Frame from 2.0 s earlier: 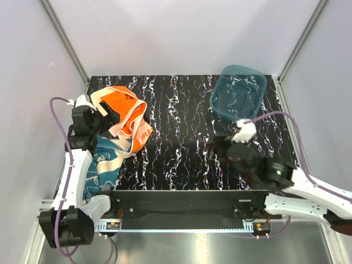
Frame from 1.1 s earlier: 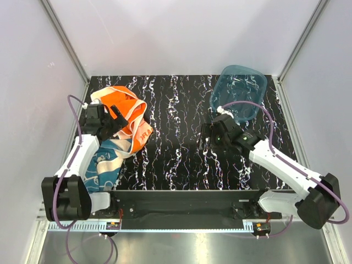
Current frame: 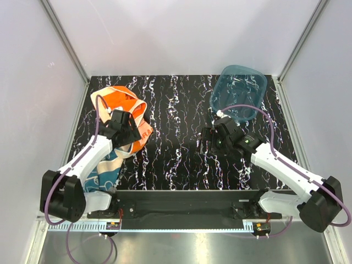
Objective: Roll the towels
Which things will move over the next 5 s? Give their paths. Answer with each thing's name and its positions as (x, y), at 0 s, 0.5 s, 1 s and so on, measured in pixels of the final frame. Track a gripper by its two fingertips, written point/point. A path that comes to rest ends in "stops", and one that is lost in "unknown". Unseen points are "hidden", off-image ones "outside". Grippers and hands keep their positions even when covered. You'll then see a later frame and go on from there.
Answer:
orange Doraemon towel: (125, 116) (125, 116) (163, 127) (180, 137) stops
clear blue plastic bin: (238, 93) (238, 93) (238, 93) (238, 93) (238, 93) (239, 93) (246, 91) (260, 92) stops
robot's left gripper: (126, 142)/(138, 137) (140, 142)/(140, 142) (187, 100)/(187, 100) (180, 127)/(200, 128) (146, 122)/(165, 121) (116, 130)/(138, 130) (113, 139)/(135, 139) (113, 142)/(134, 143) stops
robot's right gripper: (198, 150)/(215, 152) (201, 153)/(218, 156) (218, 140)/(238, 143) (226, 139)/(247, 143) (212, 129)/(229, 134) (184, 85)/(197, 90) (202, 107)/(215, 110) (222, 100)/(235, 105) (188, 134)/(202, 132) (188, 170)/(201, 166) (191, 177)/(200, 175)

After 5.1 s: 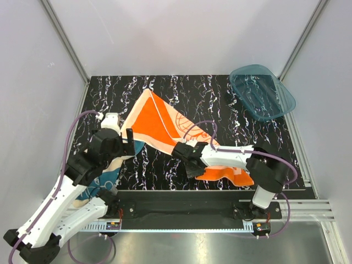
blue and cream towel: (103, 167) (103, 167) (103, 167) (103, 150) (102, 130) (103, 110) (108, 109) (107, 108) (103, 108) stops
robot's left gripper: (112, 142)/(133, 142) (115, 140)/(136, 141) (120, 149)/(138, 142) (103, 163)/(117, 150) (100, 123)/(101, 123) (89, 55)/(90, 54) (100, 89)/(113, 80) (114, 120)/(125, 111) (87, 98)/(100, 89) (145, 83)/(159, 78) (145, 90)/(157, 84)
robot's right gripper: (192, 176)/(196, 176) (202, 169)/(202, 169) (227, 155)/(227, 155) (227, 156)/(227, 156) (228, 155)/(228, 155) (228, 154)/(228, 154) (227, 154)/(227, 154) (223, 155)/(223, 155) (224, 154)/(224, 154) (226, 152)/(226, 152) (228, 151)/(228, 151)

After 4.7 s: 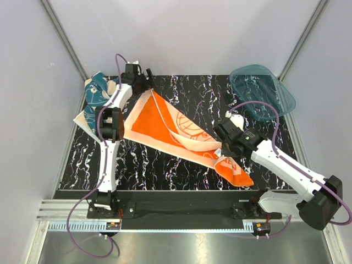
orange Doraemon towel: (178, 135) (178, 135) (178, 135) (178, 135) (179, 136) (181, 143) (181, 149) (181, 154) (183, 153) (183, 147) (183, 145)
robot's left gripper: (145, 91)/(157, 86) (144, 90)/(157, 83) (141, 88)/(152, 82) (147, 90)/(155, 86) (154, 96)/(154, 96) (130, 128)/(130, 128) (116, 117)/(116, 117) (86, 107)/(86, 107) (115, 117)/(115, 117) (119, 113)/(119, 113) (115, 113)/(116, 112)
robot's right gripper: (227, 152)/(227, 152) (228, 152)/(228, 152) (227, 150)/(227, 150) (227, 151)/(227, 151) (228, 150)/(228, 150) (235, 142)/(235, 142) (251, 137)/(251, 137) (287, 124)/(287, 124) (246, 117)/(246, 117) (240, 117)/(240, 117) (237, 111)/(247, 116)

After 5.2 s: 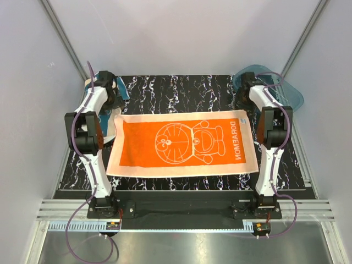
robot's left gripper: (107, 114)/(120, 109) (85, 136)/(99, 122) (105, 170)/(114, 154) (105, 174)/(112, 163) (110, 168)/(110, 167) (107, 152)/(107, 152) (110, 147)/(110, 147) stops
robot's right gripper: (236, 109)/(250, 115) (244, 102)/(260, 111) (217, 129)/(235, 135) (214, 128)/(231, 133) (214, 129)/(231, 133) (242, 136)/(254, 149) (247, 156)/(255, 172) (252, 163)/(258, 174) (253, 164)/(254, 166) (254, 160)/(254, 160) (261, 151)/(261, 151)

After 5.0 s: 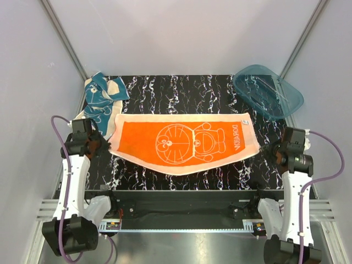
orange Doraemon towel: (183, 141) (183, 134) (185, 129) (185, 128) (184, 128) (184, 128) (184, 128) (183, 128) (183, 128) (186, 129) (187, 130)
robot's left gripper: (109, 147)/(109, 147) (106, 125)/(106, 125) (114, 114)/(114, 114) (116, 114)/(116, 114) (107, 114)/(122, 105) (101, 124)/(116, 116) (115, 127)/(123, 122) (117, 132)/(118, 131) (104, 138)/(108, 136) (97, 140)/(103, 138) (103, 140)/(116, 135)
robot's right gripper: (262, 150)/(262, 150) (259, 137)/(259, 137) (258, 118)/(258, 118) (255, 117)/(255, 117) (250, 106)/(255, 112) (241, 115)/(246, 121) (233, 124)/(238, 128) (231, 127)/(235, 131) (232, 126)/(236, 130) (235, 128)/(242, 134) (256, 122)/(268, 135)

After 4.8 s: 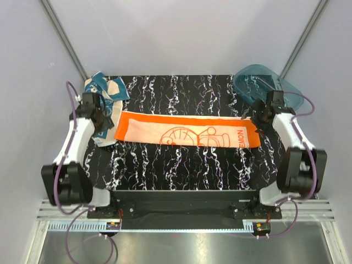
orange Doraemon towel: (187, 130) (187, 130) (187, 130) (187, 129) (185, 129) (171, 128) (162, 127) (159, 128) (156, 128) (154, 129) (153, 129)
robot's left gripper: (96, 134)/(109, 128) (109, 138)/(122, 134) (110, 138)/(123, 133) (110, 138)/(123, 133) (111, 137)/(124, 133) (110, 137)/(124, 133) (110, 137)/(124, 133) (110, 137)/(124, 133) (110, 137)/(123, 133) (108, 137)/(122, 133) (106, 138)/(120, 133)
robot's right gripper: (244, 119)/(256, 130) (254, 143)/(262, 153) (256, 144)/(261, 151) (257, 144)/(257, 144) (246, 137)/(246, 137) (200, 106)/(200, 106) (159, 103)/(159, 103) (146, 110)/(146, 110) (134, 119)/(134, 119) (127, 123)/(127, 123) (118, 130)/(131, 132)

